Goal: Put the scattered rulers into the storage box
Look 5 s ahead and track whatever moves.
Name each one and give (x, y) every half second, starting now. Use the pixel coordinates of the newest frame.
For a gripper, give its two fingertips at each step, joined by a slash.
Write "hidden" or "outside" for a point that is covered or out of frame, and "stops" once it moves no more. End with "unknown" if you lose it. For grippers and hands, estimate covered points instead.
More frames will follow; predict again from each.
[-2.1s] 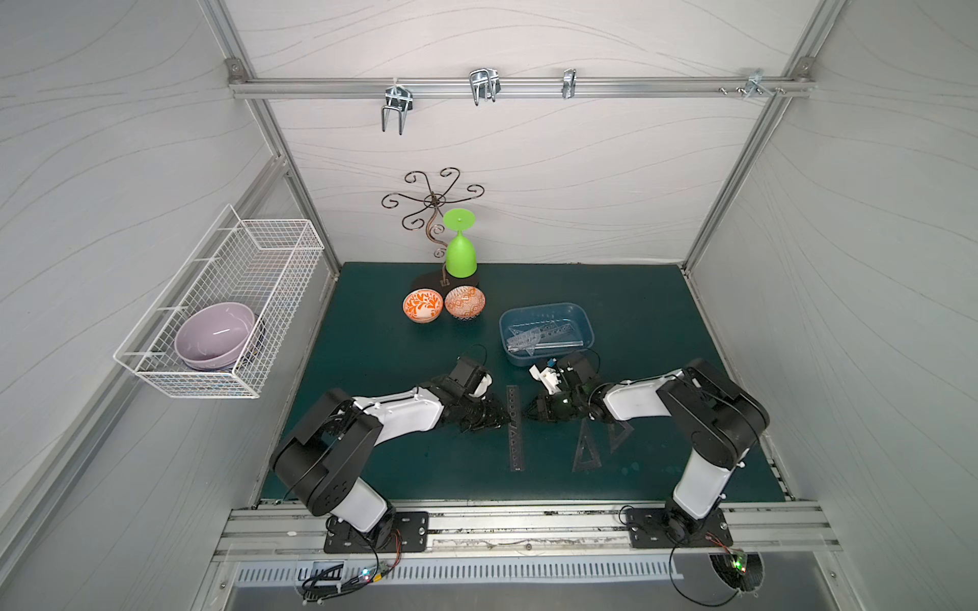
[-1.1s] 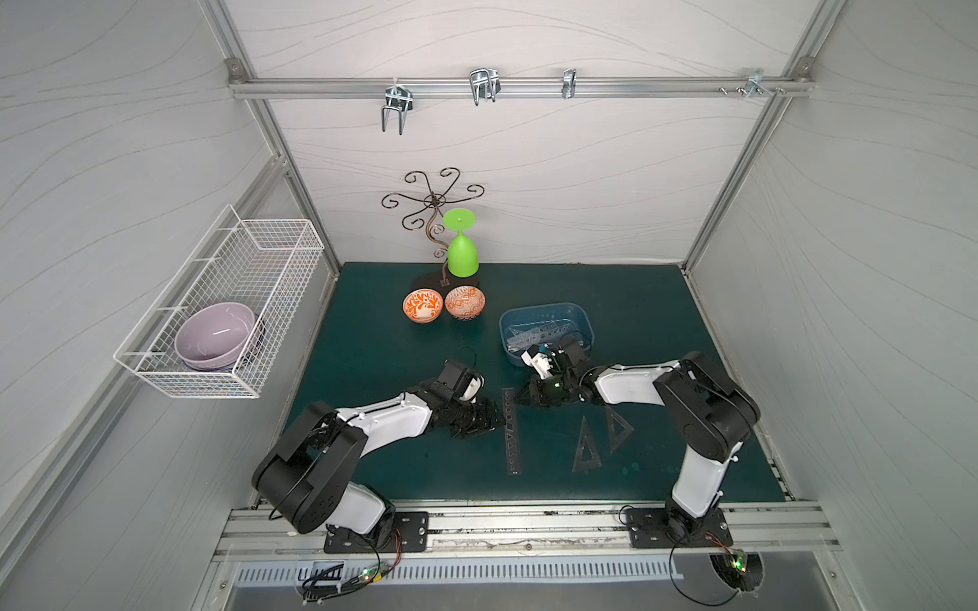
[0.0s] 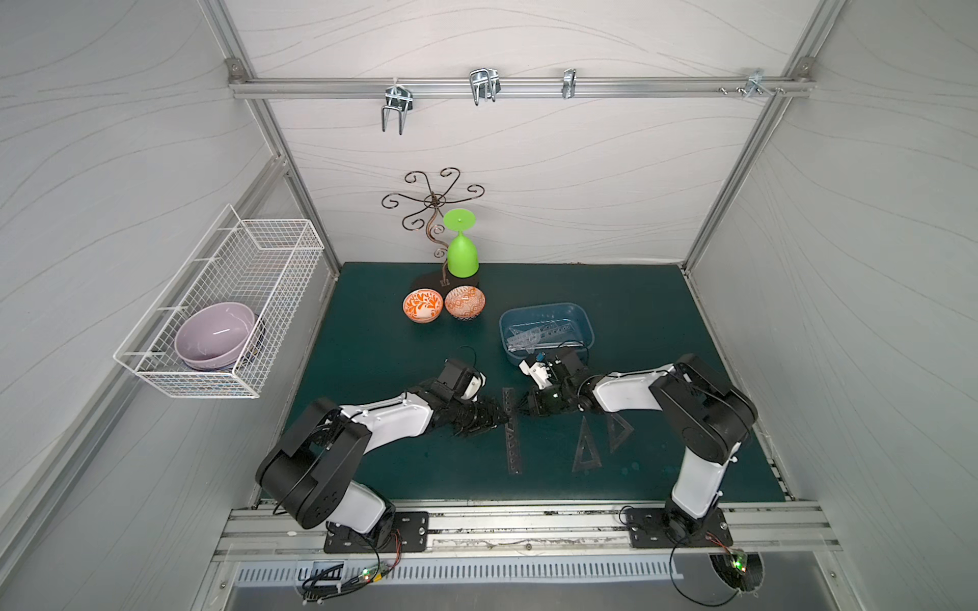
long dark straight stencil ruler: (512, 431) (513, 431) (515, 431) (516, 428) (516, 426) (519, 412) (532, 369) (546, 325) (542, 324) (542, 329) (542, 331)
left gripper: (509, 420)/(507, 414) (515, 415)/(513, 408) (515, 419)/(513, 412) (517, 416)/(516, 409) (518, 414)/(518, 407) (517, 408)/(518, 399) (503, 392)/(505, 377) (483, 376)/(484, 360) (481, 376)/(483, 360) (483, 387)/(484, 371) (486, 406)/(486, 391)
right gripper: (515, 411)/(516, 402) (516, 412)/(518, 403) (520, 414)/(520, 406) (523, 403)/(523, 396) (527, 392)/(527, 385) (532, 373)/(533, 367) (551, 337)/(553, 330) (569, 306)/(572, 300) (561, 307)/(563, 301) (571, 325)/(572, 315) (581, 408)/(581, 396)

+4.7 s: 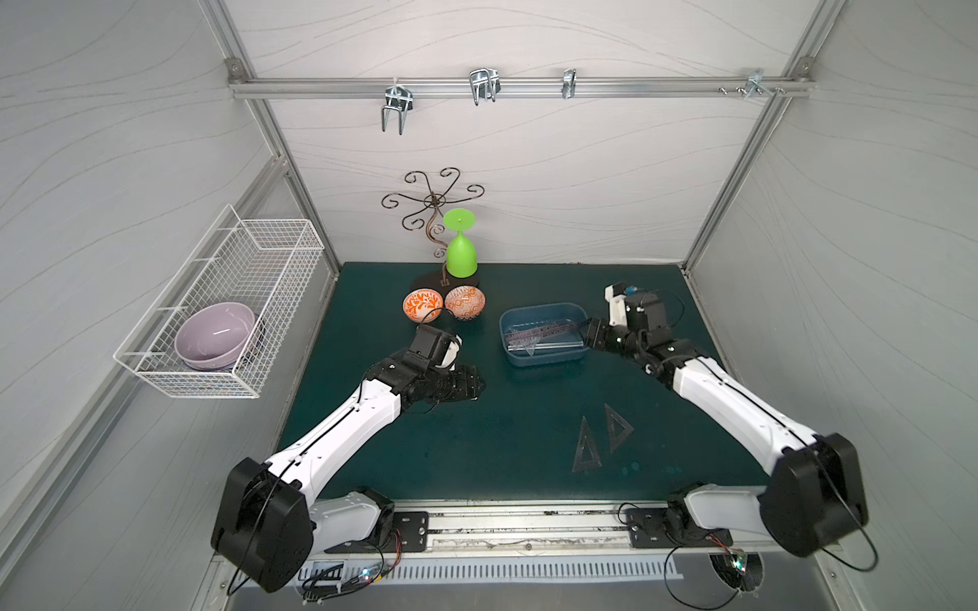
long dark triangle ruler: (587, 449) (587, 449) (587, 449) (569, 443) (550, 439) (529, 440) stops
left gripper: (484, 394)/(484, 379) (487, 414)/(487, 399) (486, 415)/(486, 400) (484, 415)/(484, 399) (482, 414)/(482, 399) (481, 418)/(481, 402) (489, 421)/(490, 408) (499, 424)/(499, 413) (505, 423)/(505, 413) (510, 422)/(510, 412) (513, 426)/(513, 419)
right gripper: (579, 336)/(581, 324) (582, 455)/(581, 445) (582, 460)/(579, 452) (568, 453)/(564, 446) (551, 448)/(546, 441) (535, 447)/(530, 436) (544, 449)/(541, 437) stops

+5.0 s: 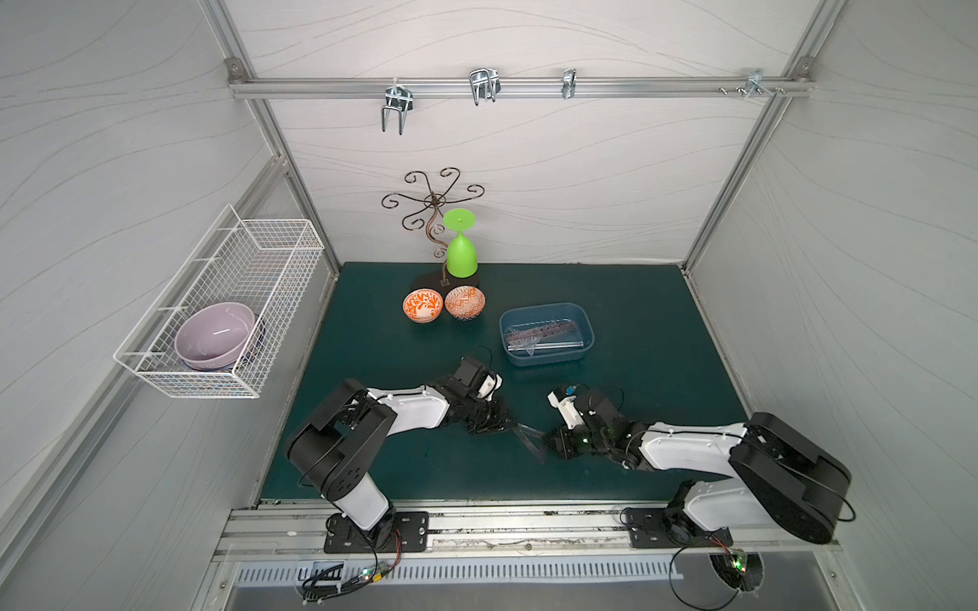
long dark triangle ruler: (530, 440) (530, 438) (530, 423) (526, 400) (523, 380) (522, 374) (529, 354) (539, 324) stops
left gripper: (513, 426)/(513, 419) (515, 426)/(515, 420) (513, 411)/(513, 405) (504, 393)/(504, 387) (495, 376)/(495, 370) (493, 377)/(493, 368) (484, 379)/(483, 362) (492, 359)/(492, 347) (489, 362)/(487, 351) (488, 365)/(486, 354) (494, 394)/(494, 382)
right gripper: (546, 449)/(544, 438) (546, 448)/(544, 437) (561, 426)/(561, 414) (547, 405)/(547, 392) (532, 388)/(532, 376) (531, 377)/(531, 369) (538, 353)/(538, 347) (546, 321)/(546, 315) (544, 325)/(544, 319) (560, 311)/(558, 302) (607, 412)/(602, 402)

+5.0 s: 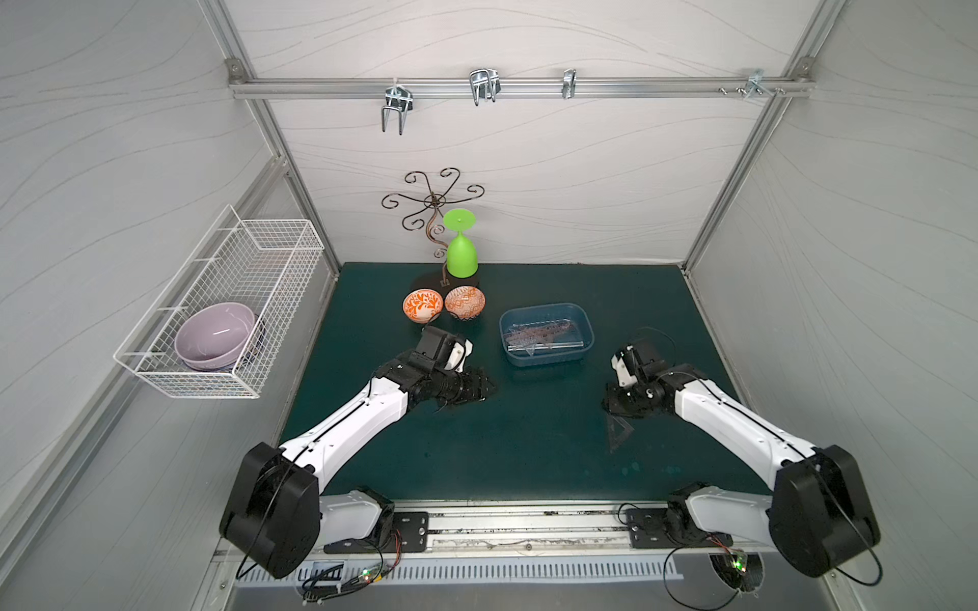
small dark isosceles triangle ruler: (617, 428) (617, 428) (616, 428) (597, 427) (557, 426) (537, 427) stops
left gripper: (494, 394)/(494, 382) (494, 397)/(492, 385) (493, 397)/(491, 385) (490, 397)/(489, 385) (486, 398)/(485, 386) (488, 403)/(486, 391) (493, 410)/(492, 398) (499, 417)/(497, 405) (505, 421)/(503, 409) stops
right gripper: (607, 412)/(602, 402) (611, 425)/(608, 417) (608, 425)/(605, 419) (587, 425)/(584, 419) (546, 426)/(542, 419) (536, 427)/(532, 419) (549, 428)/(547, 419) (561, 430)/(559, 419) (547, 432)/(546, 423) stops

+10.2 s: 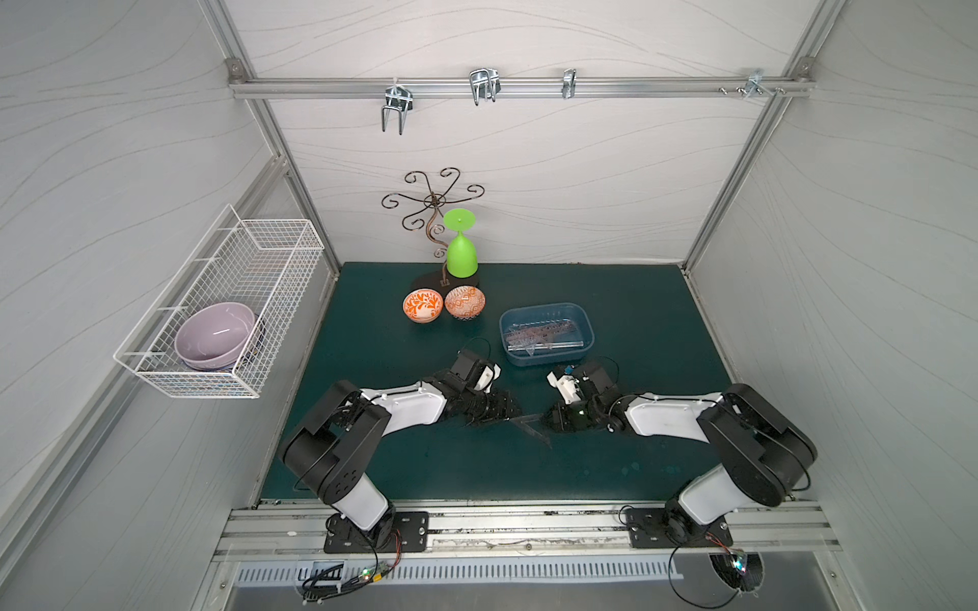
left gripper: (521, 415)/(518, 406) (518, 414)/(516, 403) (515, 417)/(515, 406) (495, 422)/(494, 411) (495, 422)/(494, 411) (499, 419)/(498, 408) (504, 415)/(503, 403) (513, 414)/(512, 403) (518, 417)/(516, 408) (503, 422)/(501, 411) (508, 420)/(506, 409)

